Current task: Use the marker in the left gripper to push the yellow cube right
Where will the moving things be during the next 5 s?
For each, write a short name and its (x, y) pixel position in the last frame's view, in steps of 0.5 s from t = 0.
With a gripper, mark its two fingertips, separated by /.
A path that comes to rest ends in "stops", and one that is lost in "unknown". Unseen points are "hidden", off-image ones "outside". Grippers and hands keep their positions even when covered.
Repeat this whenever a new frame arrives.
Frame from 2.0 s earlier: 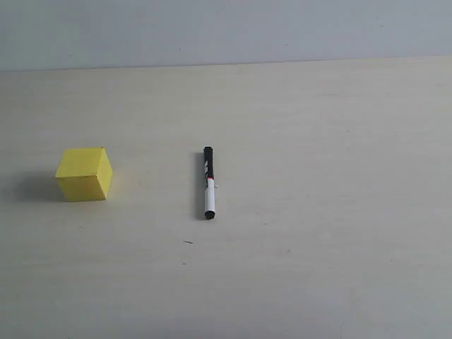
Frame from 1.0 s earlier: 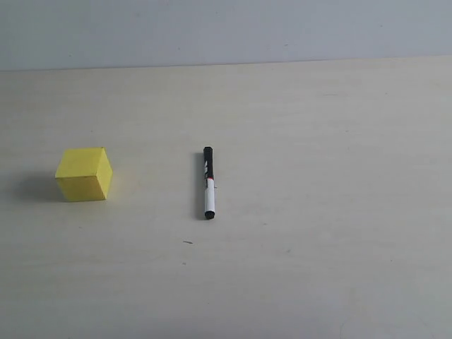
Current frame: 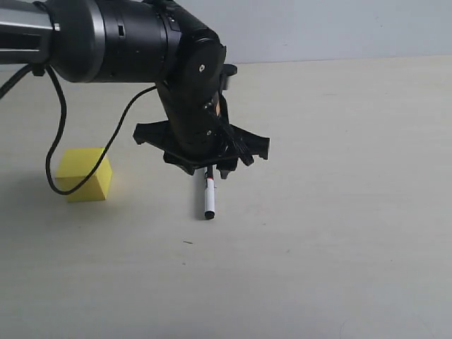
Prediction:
black and white marker: (209, 183) (209, 183) (209, 183) (209, 183) (209, 183) hidden hidden (4, 133) (4, 174) (4, 176) (2, 181)
robot's left gripper: (193, 173)/(227, 178) (190, 179)/(226, 183) (192, 192)/(227, 196) (191, 197)/(225, 202) (195, 194)/(229, 198) (202, 198)/(215, 200) outside outside outside outside outside

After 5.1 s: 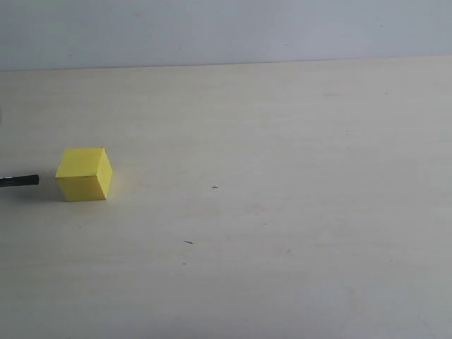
black and white marker: (1, 182) (23, 179) (69, 170) (100, 165) (102, 165) (126, 170) (102, 167) (55, 152) (67, 157) (88, 163) (143, 172)
yellow cube: (84, 174) (107, 172) (151, 168) (171, 165) (186, 164) (203, 163) (203, 163) (203, 163) (203, 163) (203, 163) (219, 164)
robot's left gripper: outside (44, 179)/(39, 190) (28, 181)/(23, 192) (85, 165)/(83, 176) (69, 165)/(67, 177) (104, 171)/(102, 183) (95, 165)/(93, 177) (32, 152)/(33, 163) (28, 156)/(28, 167) (46, 165)/(45, 176) (137, 168)/(135, 180)

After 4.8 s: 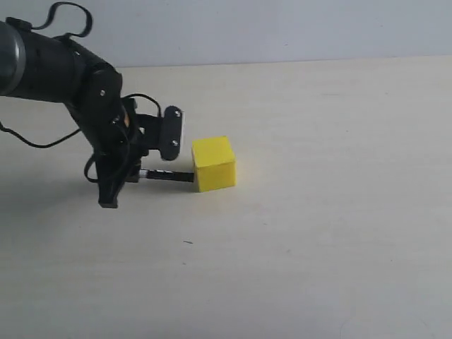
black and white marker: (151, 174) (131, 167) (175, 164) (216, 172) (239, 174) (236, 166) (255, 165) (272, 161) (269, 159) (230, 157) (191, 147)
yellow cube: (214, 164) (226, 164) (273, 155) (292, 160) (306, 162) (315, 160) (331, 160) (342, 160) stops
robot's left gripper: (134, 171)/(132, 183) (117, 166)/(115, 178) (160, 162)/(159, 174) (176, 148)/(176, 160) (201, 176)/(201, 188) (237, 160)/(238, 172) (250, 162)/(251, 174) (250, 166)/(252, 178) (253, 161)/(256, 173) (227, 170)/(231, 182) (182, 149)/(187, 161)

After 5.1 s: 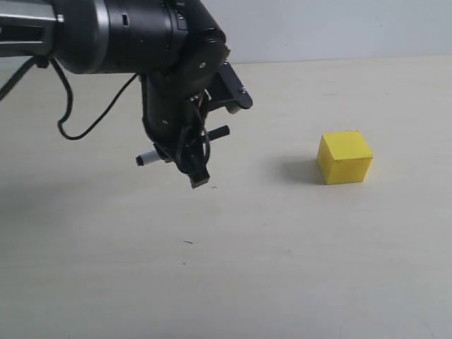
black and white marker: (183, 145) (150, 120) (198, 178) (222, 177) (217, 179) (212, 182) stops
robot's left gripper: (167, 149)/(173, 161) (141, 139)/(155, 141) (193, 196)/(208, 194) (218, 194)/(232, 192) (208, 196)/(221, 196) (205, 197)/(219, 196) (206, 200)/(219, 199) (196, 201)/(227, 199) (204, 165)/(236, 170) (237, 124)/(237, 124) (54, 96)/(54, 96)

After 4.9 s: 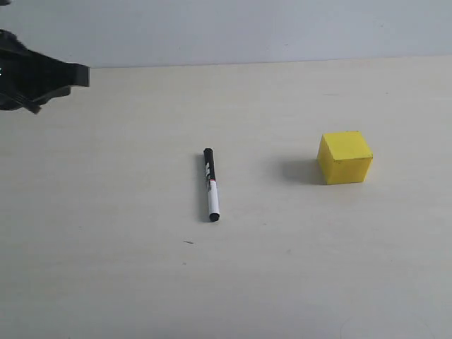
robot's left gripper: (72, 90)/(73, 90) (48, 98)/(48, 98) outside outside outside outside outside outside stops

